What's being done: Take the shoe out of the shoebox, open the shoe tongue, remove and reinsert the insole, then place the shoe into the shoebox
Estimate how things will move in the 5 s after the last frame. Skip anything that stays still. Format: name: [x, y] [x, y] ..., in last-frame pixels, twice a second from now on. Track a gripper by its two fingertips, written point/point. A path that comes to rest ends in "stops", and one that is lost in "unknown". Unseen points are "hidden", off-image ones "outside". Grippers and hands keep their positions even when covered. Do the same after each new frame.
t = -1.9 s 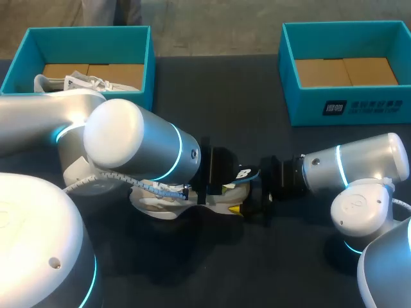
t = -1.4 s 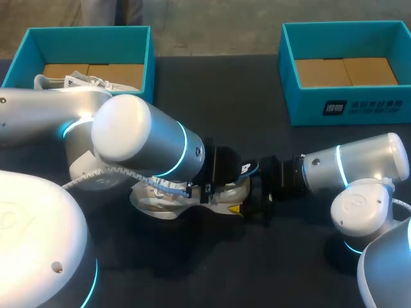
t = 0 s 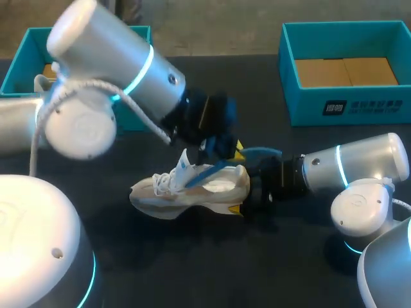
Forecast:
black and blue insole: [232, 162] [234, 145] [235, 128] [237, 111] [237, 101] [236, 92] [235, 86] [234, 81] [234, 83] [238, 100] [234, 104]
robot's left gripper: [242, 157]/[242, 158] [245, 128]/[245, 130] [243, 122]/[242, 124] [247, 93]/[247, 94] [248, 78]/[248, 79] [238, 63]/[238, 63] [237, 65]/[237, 65] [233, 45]/[232, 45] [230, 41]/[229, 41] [234, 62]/[233, 62] [229, 64]/[228, 63]

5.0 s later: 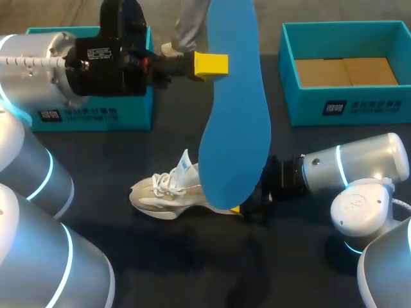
beige and white sneaker: [191, 191] [194, 189] [197, 187] [200, 185] stops
robot's right gripper: [230, 209]/[232, 182] [230, 209]/[232, 182] [230, 209]/[232, 181] [240, 202]/[242, 175] [250, 200]/[252, 172] [258, 191]/[258, 163] [258, 184]/[259, 156] [260, 181]/[262, 153] [249, 173]/[252, 146] [243, 175]/[247, 148] [242, 176]/[244, 148]

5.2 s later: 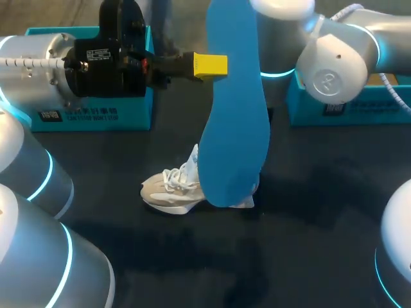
beige and white sneaker: [201, 185] [201, 185] [201, 185] [201, 185] [201, 185] [201, 185] [201, 185] [201, 185] [201, 185] [200, 186] [197, 175]
robot's right gripper: [242, 175]/[244, 148] [242, 175]/[244, 148] [230, 169]/[230, 143] [223, 174]/[224, 150] [226, 177]/[227, 152] [232, 180]/[234, 155] [231, 181]/[233, 156] [225, 182]/[229, 158] [226, 175]/[228, 166] [227, 174]/[227, 173] [227, 170]/[227, 169]

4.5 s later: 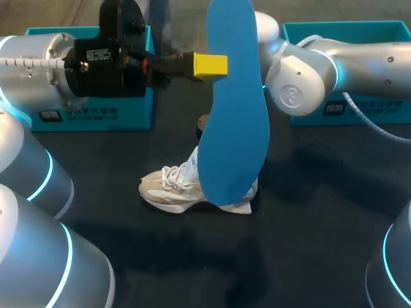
beige and white sneaker: [200, 186] [197, 175] [194, 166] [198, 166] [207, 167] [209, 171] [212, 175] [213, 178] stops
robot's right gripper: [227, 174]/[227, 173] [227, 170]/[227, 169] [220, 168]/[221, 168] [221, 167]/[222, 167] [232, 175]/[233, 175] [232, 181]/[234, 181] [231, 191]/[232, 191] [229, 194]/[232, 195] [209, 186]/[235, 193] [215, 180]/[245, 188] [216, 146]/[240, 158]

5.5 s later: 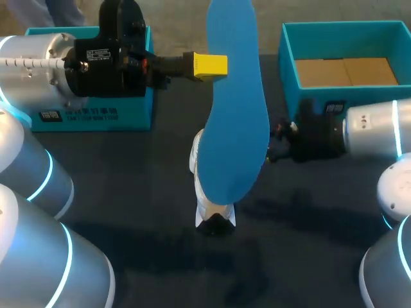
black and blue insole: [234, 103] [234, 103] [234, 103] [222, 95] [205, 88] [203, 88] [203, 97] [205, 95] [204, 97] [201, 110] [208, 115]
robot's left gripper: [228, 65]/[228, 64] [228, 65]/[228, 64] [228, 65]/[228, 64] [217, 73]/[216, 73] [200, 75]/[199, 77] [199, 79]/[199, 81] [195, 93]/[195, 95] [197, 94]/[196, 96] [196, 105]/[196, 106] [187, 119]/[187, 120] [202, 125]/[202, 126]
robot's right gripper: [237, 139]/[253, 154] [244, 116]/[251, 138] [248, 96]/[254, 122] [254, 87]/[259, 115] [263, 76]/[268, 104] [263, 77]/[268, 105] [265, 75]/[270, 106] [264, 78]/[269, 109] [264, 74]/[269, 106] [261, 73]/[266, 102] [246, 79]/[250, 107]

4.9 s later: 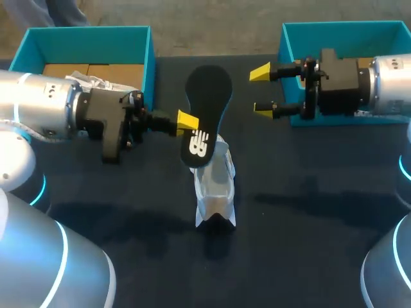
black and blue insole: [207, 115] [215, 113] [224, 111] [226, 112] [228, 119] [225, 124] [220, 126] [215, 128] stops
robot's left gripper: [198, 125]/[198, 126] [214, 123]/[214, 124] [220, 121]/[220, 122] [223, 122]/[222, 127] [214, 103]/[199, 130] [209, 89]/[179, 117] [218, 85]/[181, 109] [226, 81]/[184, 96] [229, 80]/[184, 89] [232, 78]/[186, 87] [239, 71]/[193, 84]
robot's right gripper: [250, 79]/[254, 106] [237, 85]/[239, 103] [231, 89]/[232, 99] [230, 93]/[230, 95] [232, 103]/[232, 105] [227, 105]/[227, 106] [223, 108]/[223, 109] [216, 109]/[217, 111] stops

